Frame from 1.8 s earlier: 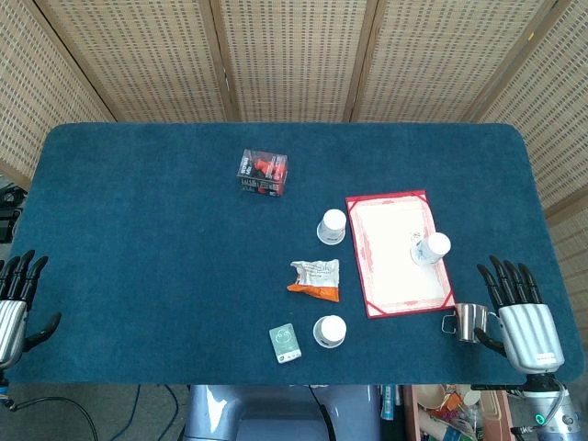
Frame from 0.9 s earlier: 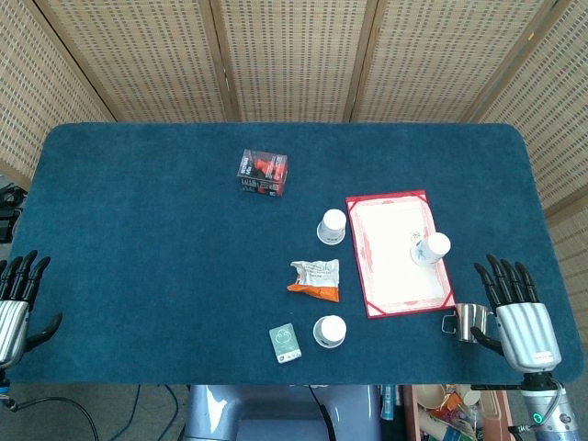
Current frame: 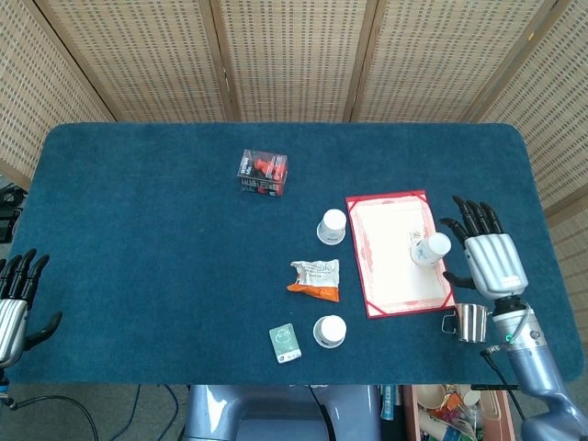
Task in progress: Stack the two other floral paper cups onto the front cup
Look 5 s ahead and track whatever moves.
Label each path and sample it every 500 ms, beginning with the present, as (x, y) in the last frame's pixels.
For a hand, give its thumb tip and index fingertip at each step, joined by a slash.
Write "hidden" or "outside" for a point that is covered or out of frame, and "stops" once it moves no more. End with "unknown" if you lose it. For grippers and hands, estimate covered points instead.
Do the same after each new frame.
white floral paper cup: (430, 249) (430, 249) (430, 249) (430, 249) (430, 249) (430, 251) (426, 251) (410, 265) (382, 300) (366, 316) (357, 326)
left robot hand: (62, 312)/(49, 255) (64, 314)/(53, 257) (66, 315)/(56, 259) (67, 315)/(58, 259) (67, 315)/(59, 258) (68, 315)/(60, 258) stops
right robot hand: (445, 274)/(441, 220) (444, 270)/(440, 219) (444, 266)/(440, 218) (442, 264)/(438, 217) (440, 263)/(436, 221) (439, 263)/(437, 228) (435, 264)/(433, 231) (422, 282)/(416, 249) (400, 318)/(388, 286) (385, 334)/(370, 304) (376, 342)/(359, 313)

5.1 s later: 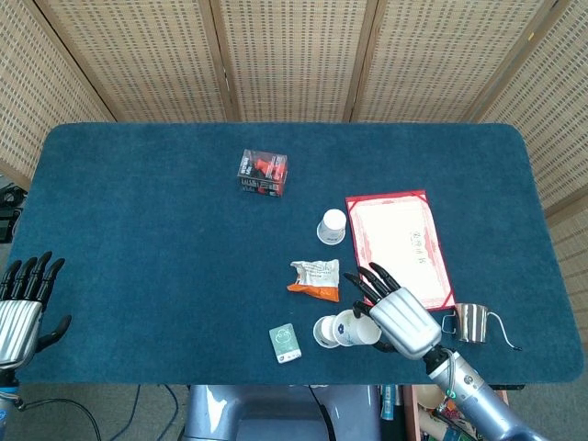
white floral paper cup: (356, 328) (350, 328) (341, 329) (339, 324) stops
right robot hand: (374, 344)/(357, 314) (367, 343)/(351, 314) (359, 345)/(337, 311) (364, 341)/(341, 303) (370, 328)/(349, 288) (385, 307)/(367, 267) (371, 310)/(356, 268) (368, 311)/(347, 257) (361, 312)/(337, 252) (351, 314)/(327, 254) (340, 323)/(315, 264)

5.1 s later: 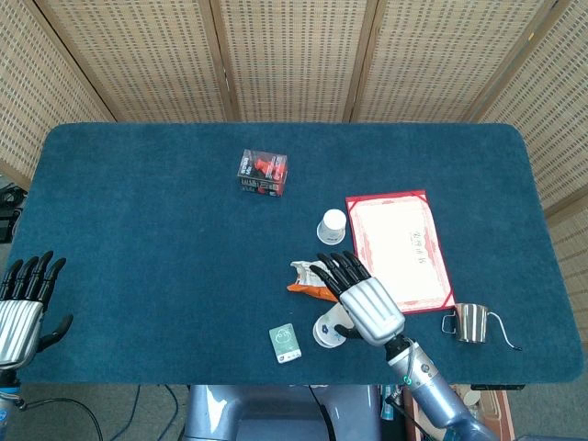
left robot hand: (72, 315)/(65, 259) (71, 315)/(64, 258) (72, 315)/(65, 259) (73, 316)/(67, 260) (74, 315)/(68, 259) (74, 315)/(68, 258) (75, 316)/(69, 260) (77, 317)/(74, 261) (80, 318)/(77, 262) (82, 318)/(81, 263) (84, 319)/(83, 263)
right robot hand: (335, 327)/(311, 267) (340, 319)/(317, 258) (363, 306)/(345, 243) (359, 277)/(340, 216) (348, 258)/(329, 203) (341, 249)/(322, 197) (348, 244)/(330, 196) (347, 243)/(330, 198) (346, 242)/(331, 203) (344, 242)/(332, 210) (345, 246)/(333, 217)

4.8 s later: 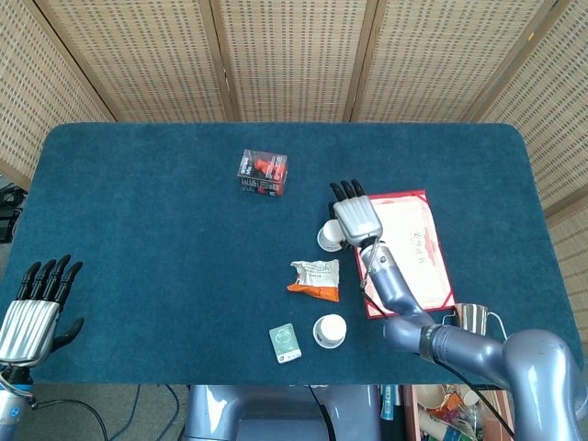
white floral paper cup: (333, 235) (335, 239) (340, 256) (340, 297) (335, 319) (335, 325) (338, 327) (341, 327) (343, 328) (341, 331) (335, 330)
left robot hand: (83, 319)/(82, 263) (85, 320)/(86, 264) (90, 322)/(90, 266) (92, 322)/(94, 266) stops
right robot hand: (343, 244)/(332, 216) (347, 249)/(336, 220) (357, 269)/(343, 237) (361, 309)/(341, 278) (357, 329)/(334, 301) (357, 334)/(334, 307) (359, 336)/(336, 310) (361, 335)/(339, 309) (363, 336)/(340, 311) (360, 338)/(336, 312) (370, 324)/(343, 284)

